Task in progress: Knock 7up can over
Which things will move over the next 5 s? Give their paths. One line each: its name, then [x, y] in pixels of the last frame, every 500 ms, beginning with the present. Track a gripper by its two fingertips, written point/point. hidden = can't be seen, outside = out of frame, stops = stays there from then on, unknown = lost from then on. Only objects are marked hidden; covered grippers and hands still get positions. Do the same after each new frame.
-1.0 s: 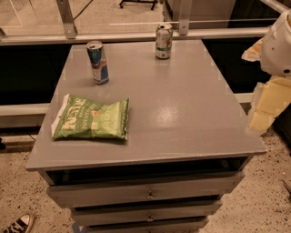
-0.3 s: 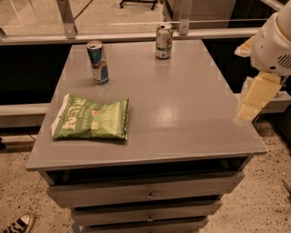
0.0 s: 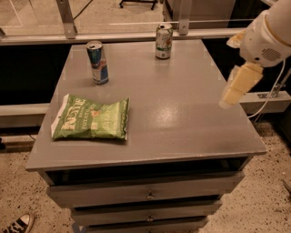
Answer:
white and green 7up can: [164, 41] [164, 41] [164, 41] [164, 41] [164, 41] [164, 41] [164, 41] [164, 41] [163, 41] [169, 38] [171, 42]
robot gripper with yellow fingers: [223, 106]/[228, 43] [211, 90]/[221, 33] [206, 83]/[220, 29] [186, 70]/[208, 25] [168, 56]/[197, 21] [156, 52]/[181, 27] [150, 51]/[172, 30] [149, 49]/[165, 33] [154, 46]/[159, 38] [160, 45]/[164, 36] [162, 51]/[166, 40]

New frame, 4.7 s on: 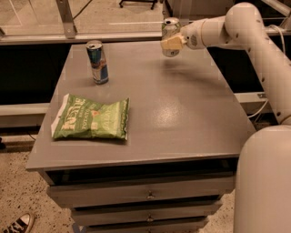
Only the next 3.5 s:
white and green 7up can: [171, 37] [170, 44] [170, 51] [169, 57] [168, 62] [165, 68] [164, 71] [163, 71]
robot gripper with yellow fingers: [161, 45]/[166, 35] [163, 53]/[166, 42] [165, 62]/[166, 49] [167, 70]/[166, 56] [168, 76]/[166, 60] [168, 81]/[164, 62] [172, 88]/[162, 51] [176, 91]/[161, 41]

